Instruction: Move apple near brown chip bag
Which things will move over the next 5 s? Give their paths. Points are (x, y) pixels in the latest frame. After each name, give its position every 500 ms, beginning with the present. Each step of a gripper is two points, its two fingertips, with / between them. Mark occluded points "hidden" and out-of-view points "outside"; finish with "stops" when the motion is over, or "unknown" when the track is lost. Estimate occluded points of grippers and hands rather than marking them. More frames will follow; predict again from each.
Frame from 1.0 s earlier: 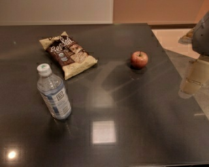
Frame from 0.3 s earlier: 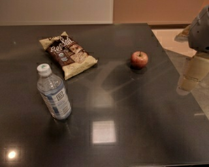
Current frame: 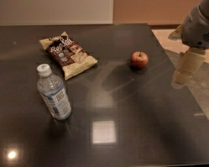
red apple: (139, 60) (139, 60) (139, 60) (139, 60) (139, 60) (139, 60) (137, 58) (129, 57) (118, 56) (110, 58) (107, 60)
robot gripper: (176, 87)/(169, 38) (165, 79)/(160, 39) (155, 75)/(152, 42) (148, 74)/(146, 44) (141, 73)/(140, 47) (137, 70)/(137, 50) (134, 65)/(134, 52) (125, 63)/(125, 50) (114, 62)/(113, 49) (106, 64)/(106, 51) (104, 67)/(103, 53)

